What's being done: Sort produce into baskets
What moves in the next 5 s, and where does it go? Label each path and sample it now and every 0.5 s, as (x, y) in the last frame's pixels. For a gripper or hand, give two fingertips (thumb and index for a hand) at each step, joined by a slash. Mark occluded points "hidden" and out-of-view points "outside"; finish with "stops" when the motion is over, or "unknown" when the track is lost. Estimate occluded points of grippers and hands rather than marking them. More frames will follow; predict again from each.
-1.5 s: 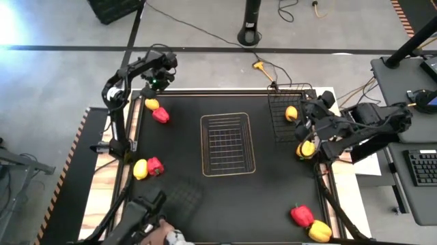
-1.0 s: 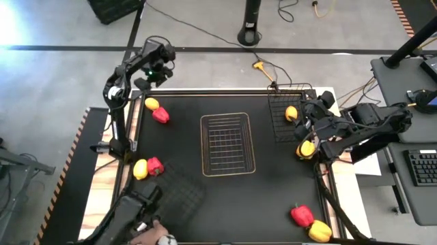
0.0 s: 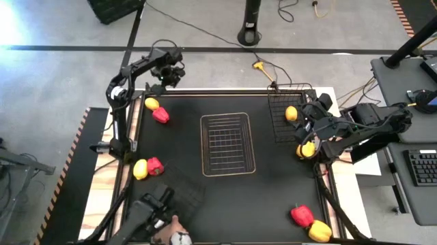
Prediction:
small orange fruit: (152, 103) (152, 103) (152, 103) (152, 103) (152, 103) (151, 104) (151, 105) (151, 105) (151, 105) (182, 104) (212, 103)
black wire basket: (172, 197) (171, 199) (170, 201) (169, 204) (167, 208) (162, 208) (159, 208) (157, 209) stops
left gripper: (154, 96)/(171, 91) (151, 97)/(168, 92) (148, 98)/(164, 94) (145, 98)/(161, 96) (141, 99)/(158, 99) (142, 102)/(158, 101) (144, 104)/(158, 103) (145, 105)/(158, 103) (145, 105)/(158, 103) (177, 105)/(188, 101) (208, 105)/(218, 100)
right gripper: (292, 125)/(298, 104) (293, 124)/(299, 104) (295, 124)/(299, 104) (298, 124)/(301, 105) (300, 125)/(302, 105) (305, 124)/(305, 100) (307, 124)/(307, 96) (305, 123)/(306, 95) (303, 122)/(306, 93) (305, 123)/(309, 98) (306, 123)/(311, 104)
hand on the left: (175, 216)/(160, 225) (171, 219)/(156, 226) (166, 221)/(152, 228) (161, 221)/(148, 228) (155, 219)/(141, 227) (154, 223)/(139, 229) (153, 226)/(138, 231) (152, 227)/(137, 232) (152, 228)/(136, 233) outside outside

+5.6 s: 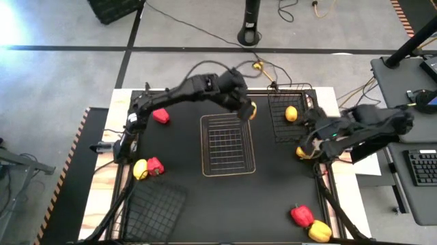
small orange fruit: (250, 110) (250, 120) (225, 97) (224, 101) (225, 102) (226, 102) stops
left gripper: (247, 116)/(253, 106) (247, 126)/(253, 115) (222, 102)/(229, 94) (221, 104)/(229, 98) (218, 103)/(227, 96) (214, 101)/(225, 92) (211, 98)/(223, 88) (205, 97)/(213, 86) (199, 97)/(202, 84) (193, 96)/(190, 82) (191, 100)/(186, 86)
right gripper: (298, 125)/(303, 112) (292, 131)/(295, 120) (272, 131)/(272, 115) (263, 117)/(265, 102) (257, 113)/(259, 98) (251, 112)/(252, 97) (246, 111)/(246, 95) (238, 109)/(241, 96) (230, 109)/(236, 99) (222, 108)/(231, 101) (223, 108)/(232, 101)

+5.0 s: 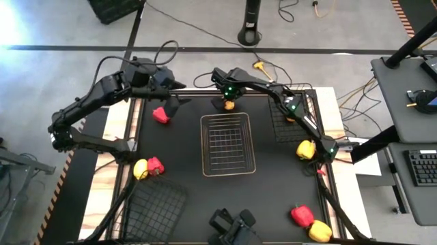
small orange fruit: (228, 104) (236, 94) (277, 97) (283, 107) (289, 118) (291, 124) stops
small orange fruit: (292, 114) (292, 114) (292, 114) (291, 111) (291, 109) (288, 108) (283, 109) (279, 110) stops
black wire basket: (294, 113) (294, 113) (294, 113) (296, 110) (299, 107) (299, 106) (296, 108) stops
left gripper: (191, 100)/(186, 86) (189, 104)/(186, 88) (201, 95)/(199, 80) (206, 97)/(206, 81) (211, 98)/(212, 83) (210, 102)/(212, 87) (198, 109)/(201, 95) (185, 118)/(190, 106) (162, 139)/(175, 131) (142, 157)/(158, 154) (136, 163)/(152, 162)
right gripper: (223, 108)/(232, 101) (231, 97)/(241, 91) (271, 99)/(282, 95) (277, 109)/(289, 106) (282, 119)/(295, 117) (283, 119)/(297, 118) (277, 104)/(293, 103) (271, 93)/(289, 91) (266, 95)/(284, 91) stops

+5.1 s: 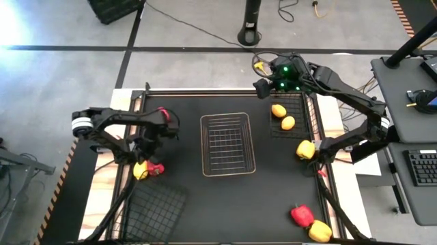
yellow lemon: (141, 169) (141, 169) (142, 165) (142, 165) (141, 166) (145, 160) (153, 153) (162, 145) (171, 133) (180, 121) (185, 118)
left gripper: (136, 163)/(152, 163) (135, 168)/(150, 169) (136, 163)/(150, 167) (136, 162)/(150, 166) (135, 163)/(149, 167) (139, 157)/(152, 163) (148, 151)/(159, 156) (157, 145)/(168, 146) (166, 134)/(177, 133) (175, 124)/(186, 120) (180, 120)/(191, 115)
right gripper: (266, 96)/(283, 93) (266, 95)/(283, 93) (266, 95)/(283, 93) (266, 95)/(283, 93) (266, 95)/(283, 93) (266, 95)/(283, 93) (266, 95)/(283, 93) (262, 98)/(278, 94) (257, 103)/(271, 97) (251, 108)/(263, 100) (242, 114)/(251, 104)

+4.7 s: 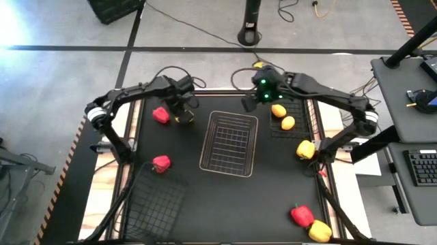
yellow lemon: (184, 116) (187, 118) (189, 119) (197, 117) (200, 117) (197, 119) stops
gold wire basket: (229, 144) (229, 144) (227, 150) (225, 154) stops
left gripper: (178, 120)/(189, 114) (181, 120)/(192, 116) (184, 121)/(195, 116) (192, 120)/(202, 113) (189, 114)/(198, 106) (176, 106)/(185, 97) (168, 104)/(178, 95) (167, 113)/(178, 103) (167, 121)/(178, 111) stops
right gripper: (249, 110)/(260, 101) (237, 116)/(245, 106) (229, 124)/(236, 112) (225, 125)/(232, 113) (217, 121)/(224, 109) (205, 117)/(213, 106) (197, 116)/(206, 106) (196, 119)/(205, 110) (194, 121)/(203, 114) (194, 120)/(205, 114) (197, 122)/(204, 114)

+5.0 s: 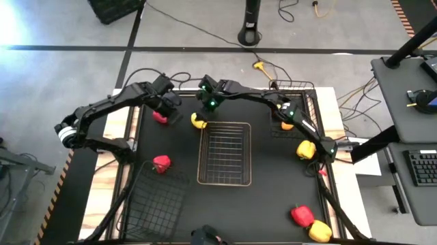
yellow lemon: (199, 121) (199, 122) (199, 121) (201, 118) (197, 123) (200, 120) (200, 112) (200, 104) (200, 96) (197, 98) (195, 98)
right gripper: (197, 122)/(204, 114) (198, 124)/(203, 114) (200, 121)/(200, 110) (210, 112)/(204, 99) (207, 116)/(198, 102) (203, 122)/(197, 114) (203, 116)/(197, 106) (203, 110)/(197, 98) (202, 104)/(197, 91) (198, 105)/(194, 93) (196, 105)/(192, 93)
hand on the right: (210, 244)/(217, 237) outside (213, 242)/(218, 231) (218, 240)/(225, 227) (217, 242)/(220, 230) outside outside outside outside outside (207, 236)/(212, 221)

